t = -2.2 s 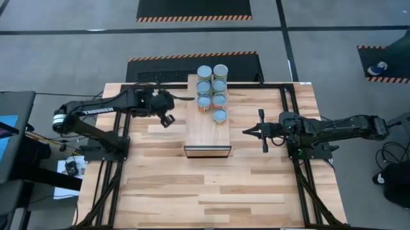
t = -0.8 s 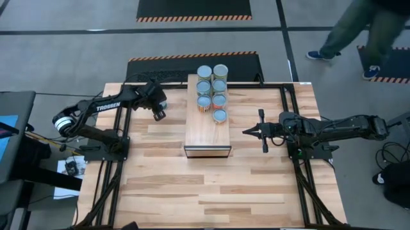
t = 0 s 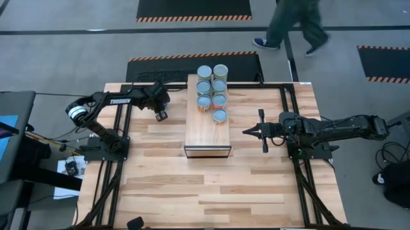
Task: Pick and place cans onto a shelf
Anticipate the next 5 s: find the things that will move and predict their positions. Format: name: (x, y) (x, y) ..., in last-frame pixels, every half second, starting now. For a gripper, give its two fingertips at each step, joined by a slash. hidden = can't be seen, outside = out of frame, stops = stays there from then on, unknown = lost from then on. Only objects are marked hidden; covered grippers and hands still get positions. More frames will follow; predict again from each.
small teal can: (161, 104) hidden hidden (201, 120) (204, 119) stops
robot's left gripper: (161, 105)/(162, 107) (161, 103)/(161, 103) (178, 112)/(178, 112) (201, 123)/(201, 123) (204, 123)/(204, 123) (206, 120)/(206, 120) (206, 120)/(206, 123) (203, 119)/(203, 122) (198, 132)/(198, 132) (179, 126)/(179, 127) (167, 125)/(167, 125)
robot's right gripper: (243, 133)/(243, 132) (243, 133)/(243, 132) (243, 133)/(243, 132) (243, 133)/(243, 132) (243, 133)/(243, 133) (243, 133)/(243, 133) (243, 133)/(243, 133) (243, 133)/(243, 133) (242, 132)/(242, 131) (243, 125)/(243, 125) (250, 120)/(250, 120)

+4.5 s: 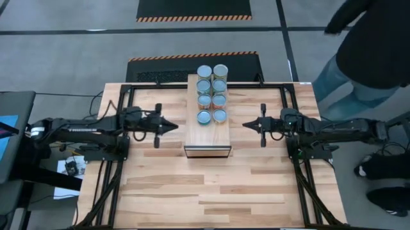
robot's left gripper: (179, 126)/(179, 127) (167, 125)/(167, 125) (160, 124)/(160, 124) (159, 123)/(159, 123) (159, 122)/(159, 123) (159, 119)/(159, 119) stops
robot's right gripper: (243, 125)/(243, 125) (250, 120)/(250, 120) (259, 117)/(259, 116) (261, 111)/(261, 111) (260, 112)/(261, 112) (259, 116)/(260, 114) stops

